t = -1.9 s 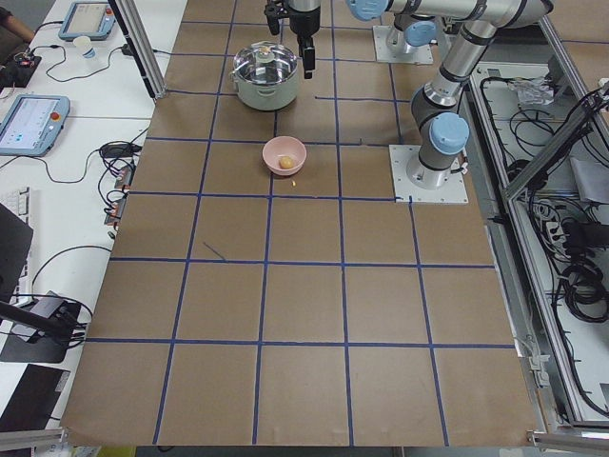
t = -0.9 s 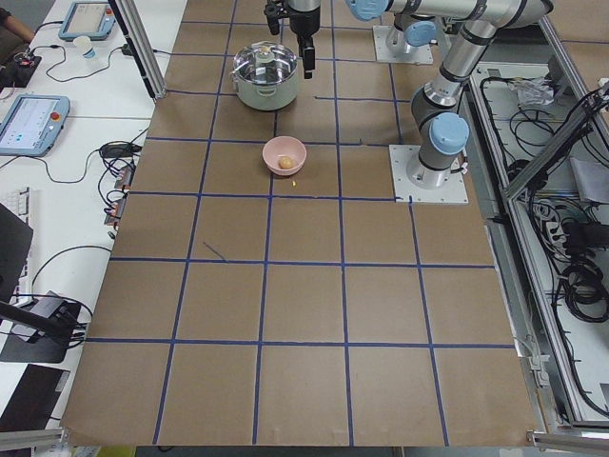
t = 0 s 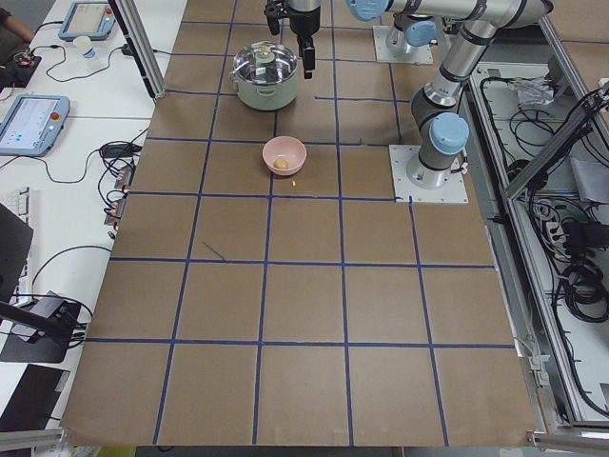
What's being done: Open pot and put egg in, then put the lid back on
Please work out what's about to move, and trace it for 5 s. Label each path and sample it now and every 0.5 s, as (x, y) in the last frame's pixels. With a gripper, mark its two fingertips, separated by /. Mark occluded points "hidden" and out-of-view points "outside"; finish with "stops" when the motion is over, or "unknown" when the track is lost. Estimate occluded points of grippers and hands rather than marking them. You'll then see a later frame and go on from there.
glass pot lid: (265, 61) (265, 61) (265, 61) (265, 61) (265, 61) (265, 61) (265, 61) (263, 61) (262, 40) (271, 15) (284, 2)
robot's left gripper: (308, 79)/(303, 59) (308, 79)/(303, 59) (308, 79)/(303, 59) (308, 79)/(303, 59) (308, 79)/(303, 59) (308, 79)/(303, 59) (308, 79)/(303, 59) (306, 81)/(301, 61) (296, 95)/(293, 75) (293, 113)/(291, 92) (285, 130)/(285, 110)
robot's right gripper: (281, 2)/outside (265, 19)/(270, 7) (260, 51)/(265, 39) (263, 59)/(268, 46) (261, 60)/(266, 46) (261, 61)/(266, 48) (262, 61)/(266, 50) (262, 60)/(265, 53) (260, 43)/(263, 36) (274, 5)/outside outside

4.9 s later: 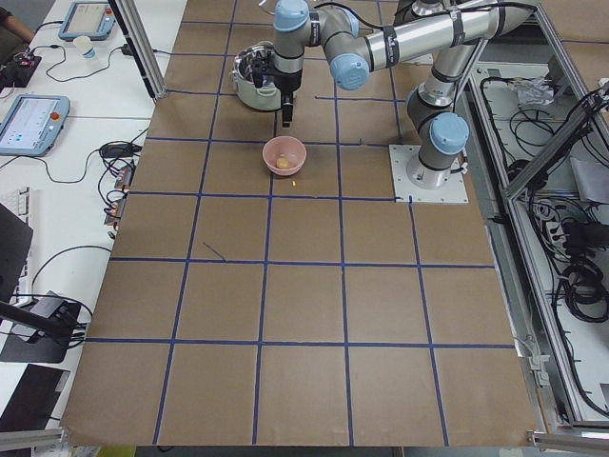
robot's left gripper: (286, 127)/(285, 107) (283, 142)/(284, 122) (283, 149)/(286, 130) (280, 154)/(285, 136) (274, 159)/(281, 142) (274, 160)/(283, 143) (280, 163)/(291, 148) (281, 165)/(293, 150) stops

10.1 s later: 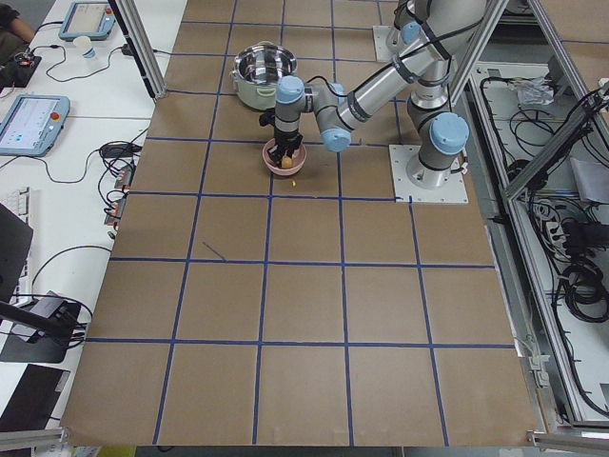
brown egg: (286, 162) (284, 150) (280, 126) (275, 102) (264, 82) (265, 75) (267, 71) (269, 75) hidden hidden hidden
robot's left gripper: (280, 166)/(289, 160) (279, 159)/(287, 152) (278, 141)/(287, 134) (268, 108)/(276, 100) (254, 86)/(259, 78) (253, 79)/(257, 71) (261, 77)/(264, 69) (263, 82)/(267, 75) (264, 84)/(267, 77) (262, 82)/(267, 72) (256, 80)/(263, 69)

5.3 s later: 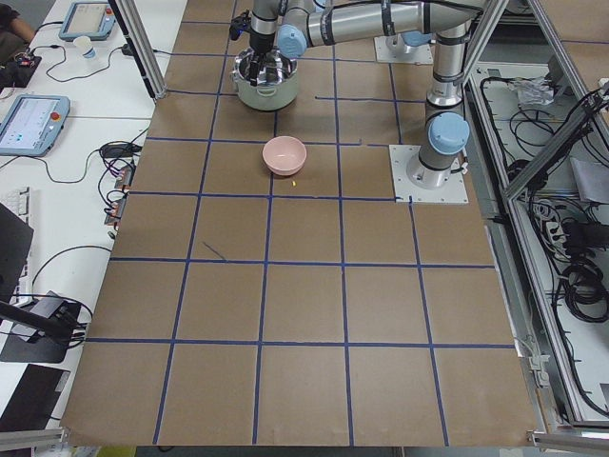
glass pot lid: hidden hidden hidden (258, 30) (260, 37) (261, 39) (261, 44) (260, 50) (259, 57) stops
robot's left gripper: (254, 86)/(260, 72) (273, 84)/(279, 67) (290, 80)/(293, 61) (292, 77)/(293, 58) stops
robot's right gripper: outside outside (259, 10)/(261, 4) (258, 29)/(259, 22) (260, 35)/(261, 27) (261, 36)/(262, 29) (260, 38)/(261, 30) (259, 45)/(261, 38) (257, 53)/(260, 45) (258, 58)/(261, 51) (260, 60)/(262, 52)

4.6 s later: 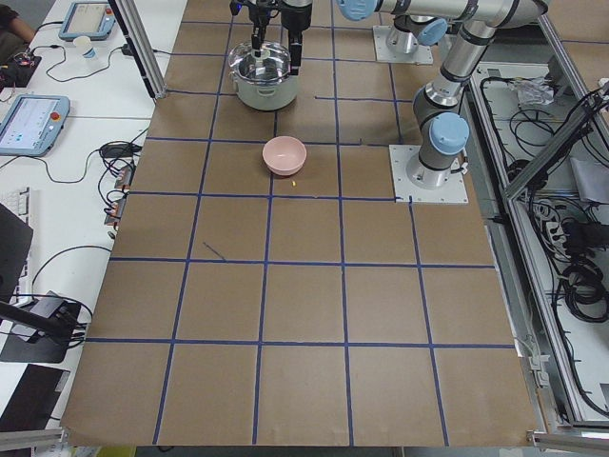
robot's right gripper: (258, 58)/(261, 51) (260, 60)/(263, 53) (261, 60)/(263, 53) (261, 61)/(263, 53) (261, 60)/(263, 53) (262, 60)/(265, 53) (263, 61)/(265, 53) (264, 62)/(266, 55) (264, 60)/(267, 49) (265, 28)/(270, 15) outside

